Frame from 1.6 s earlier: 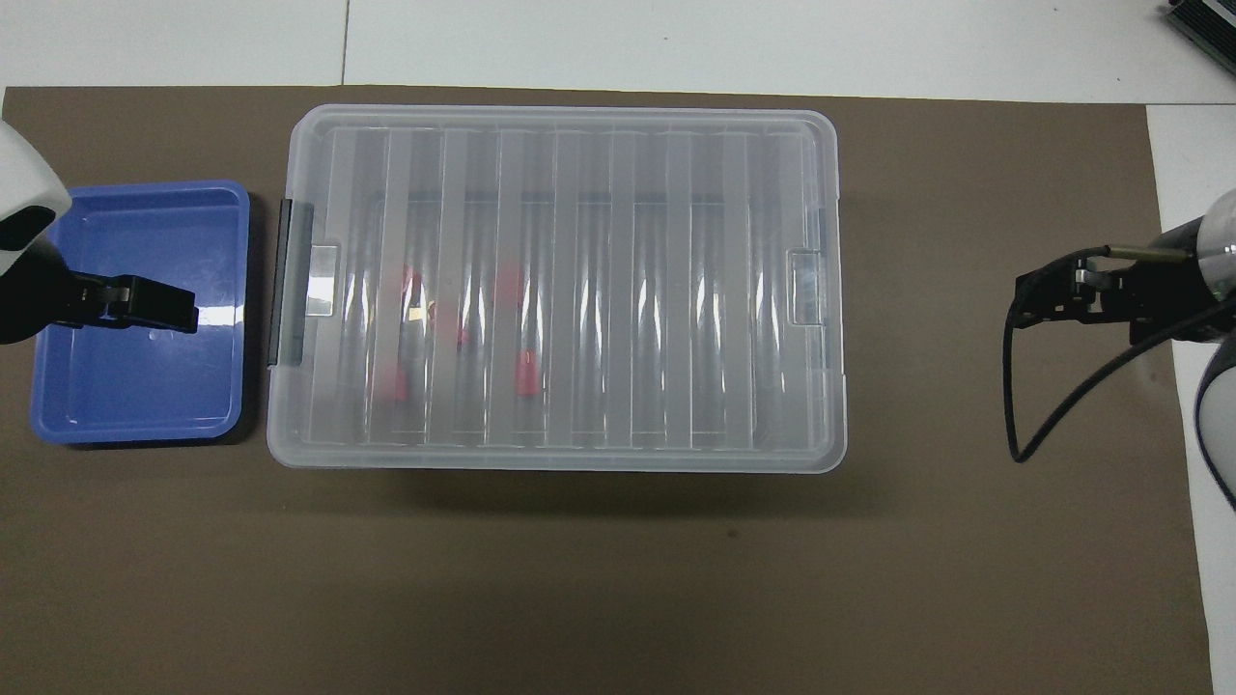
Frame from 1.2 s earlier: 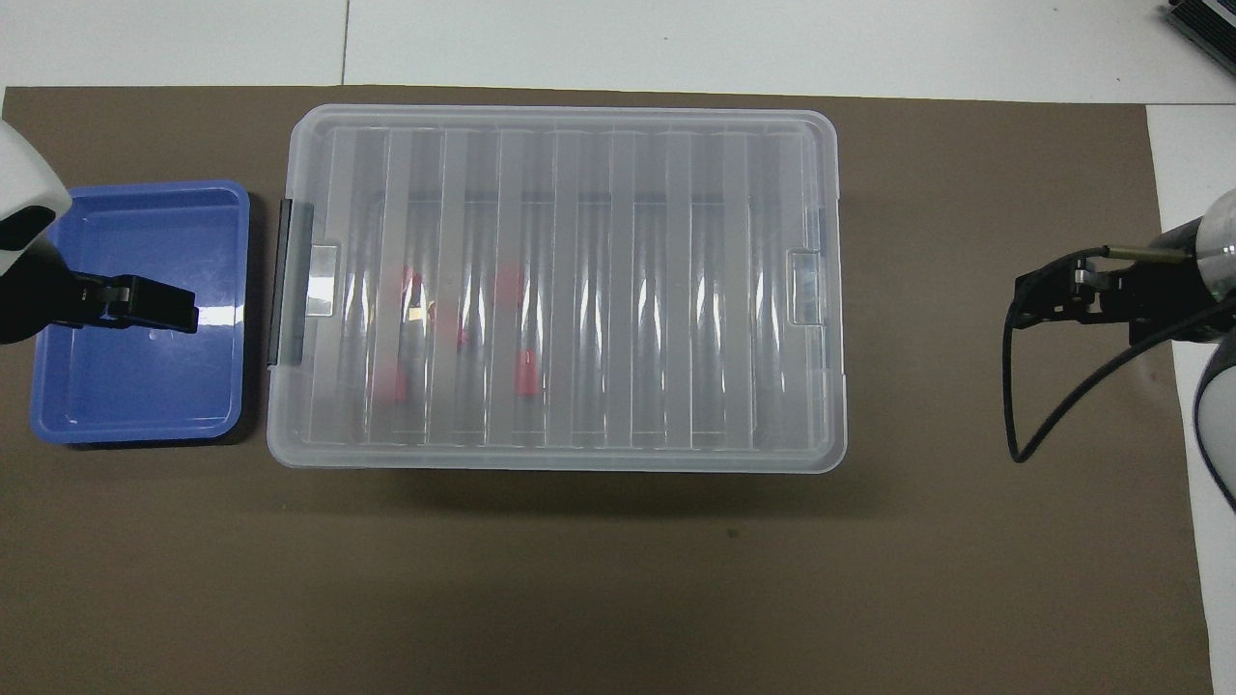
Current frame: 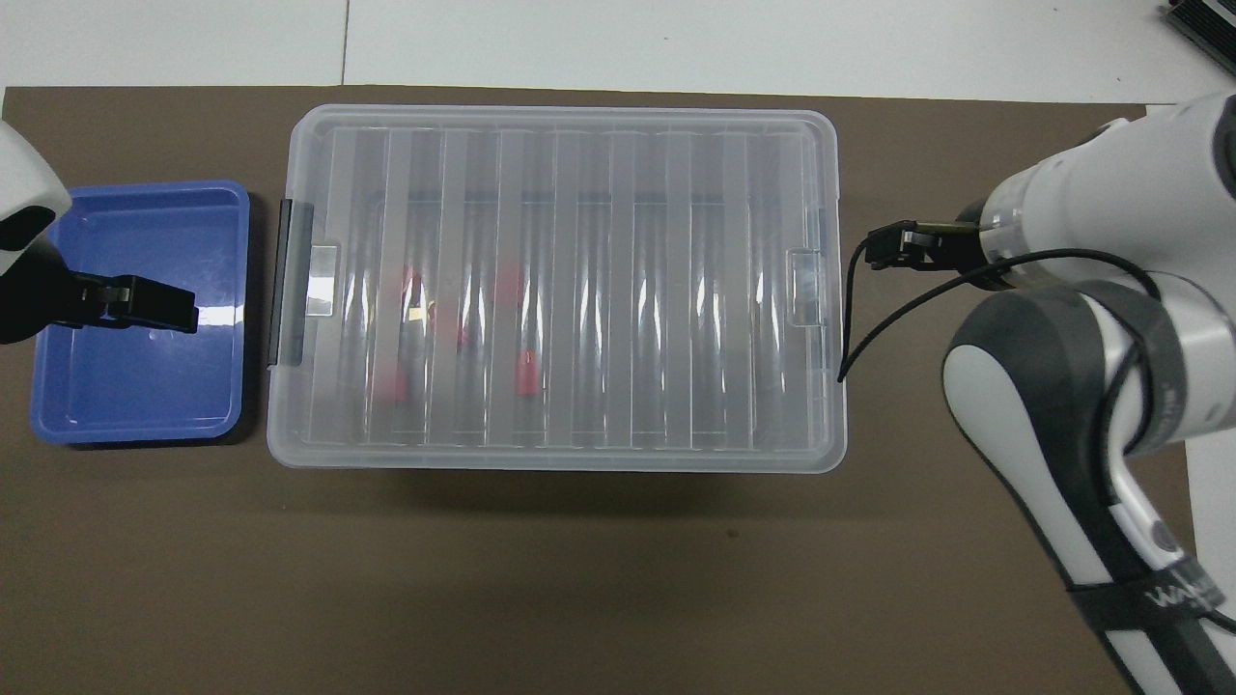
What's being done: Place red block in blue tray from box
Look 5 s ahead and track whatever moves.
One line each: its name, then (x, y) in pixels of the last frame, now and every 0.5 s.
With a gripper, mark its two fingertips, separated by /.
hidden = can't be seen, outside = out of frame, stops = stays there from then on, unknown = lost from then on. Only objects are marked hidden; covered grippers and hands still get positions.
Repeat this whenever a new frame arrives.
clear plastic box lid: (560, 286) (560, 286) (560, 286) (588, 286) (698, 289) (746, 290) (777, 291) stops
robot's left gripper: (184, 317)/(76, 314) (184, 317)/(76, 314) (184, 317)/(76, 314) (184, 317)/(76, 314) (184, 317)/(76, 314) (184, 317)/(76, 314) (184, 317)/(76, 314) (184, 317)/(76, 314) (188, 267)/(89, 306) (347, 261)/(262, 305) (419, 264)/(348, 299)
robot's right gripper: (984, 275)/(895, 263) (884, 280)/(804, 269) (895, 298)/(815, 290) (952, 295)/(870, 294) (1041, 290)/(960, 306) (1093, 288)/(1016, 313) (1117, 290)/(1041, 317) (1100, 298)/(1011, 304) (1069, 293)/(969, 281) (1114, 314)/(1006, 298) (1118, 322)/(1009, 305)

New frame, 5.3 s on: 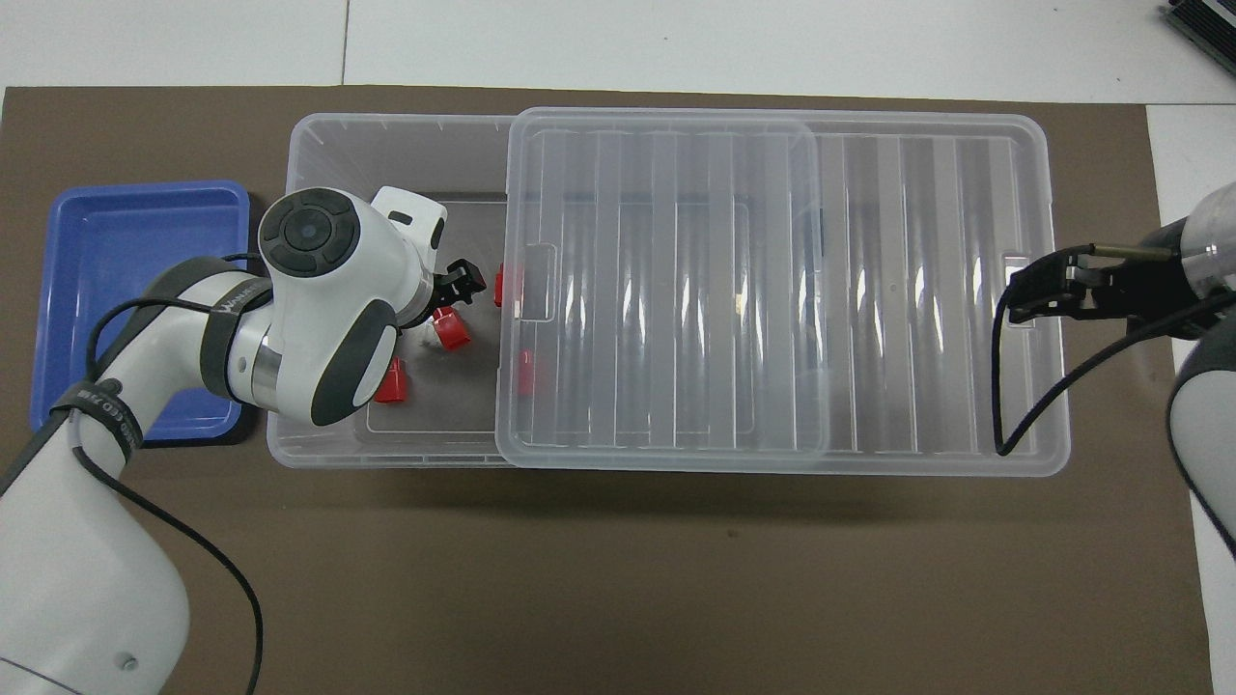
clear plastic box lid: (780, 291) (780, 291) (780, 291) (780, 291) (780, 291) (780, 291) (780, 291) (780, 291) (779, 291) (771, 290) (696, 288)
red block: (450, 326) (450, 326) (450, 326) hidden (426, 307) (354, 289) (119, 268) (89, 266) (147, 288) (158, 299) (175, 307)
robot's left gripper: (458, 291)/(394, 321) (476, 309)/(415, 341) (478, 318)/(419, 348) (461, 329)/(437, 341) (434, 305)/(410, 316) (353, 284)/(322, 295) (132, 271)/(95, 274) (93, 289)/(60, 289) (164, 309)/(136, 308) (170, 322)/(144, 320) (191, 325)/(166, 324)
robot's right gripper: (1126, 329)/(1016, 312) (1117, 331)/(1008, 314) (1116, 331)/(1007, 314) (1116, 331)/(1007, 314) (1116, 331)/(1007, 314) (1118, 313)/(1031, 297) (1090, 285)/(1088, 285) (1119, 280)/(1118, 280) (1100, 290)/(1100, 290) (1058, 292)/(1057, 292) (970, 290)/(969, 290)

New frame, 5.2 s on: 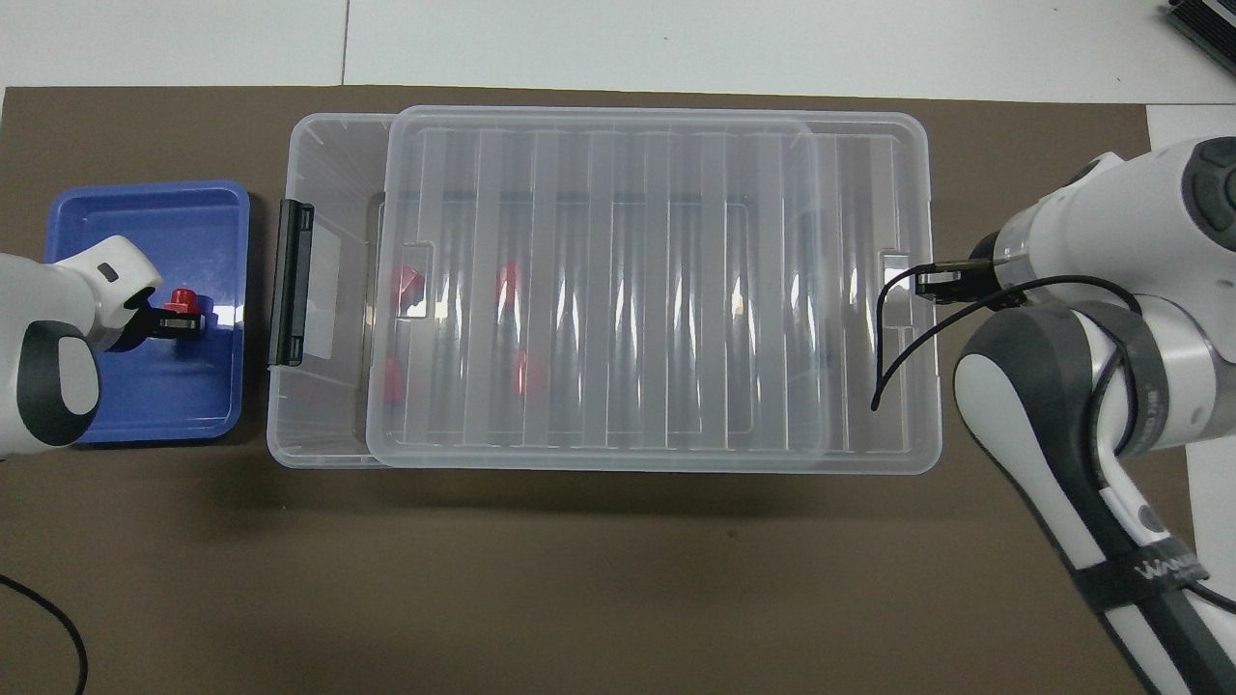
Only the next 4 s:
clear plastic box lid: (657, 288) (610, 288) (593, 287) (571, 286) stops
robot's left gripper: (192, 325)/(166, 324) (202, 325)/(158, 323) (172, 299)/(124, 298) (103, 265)/(5, 259) (147, 284)/(47, 269) (134, 322)/(22, 308) (150, 329)/(41, 315) stops
robot's right gripper: (944, 293)/(944, 293) (894, 302)/(894, 303) (856, 311)/(855, 311) (858, 309)/(857, 309) (950, 322)/(949, 322) (1045, 324)/(983, 318) (1127, 295)/(1020, 283) (1126, 330)/(1017, 317) (1126, 335)/(1017, 322)

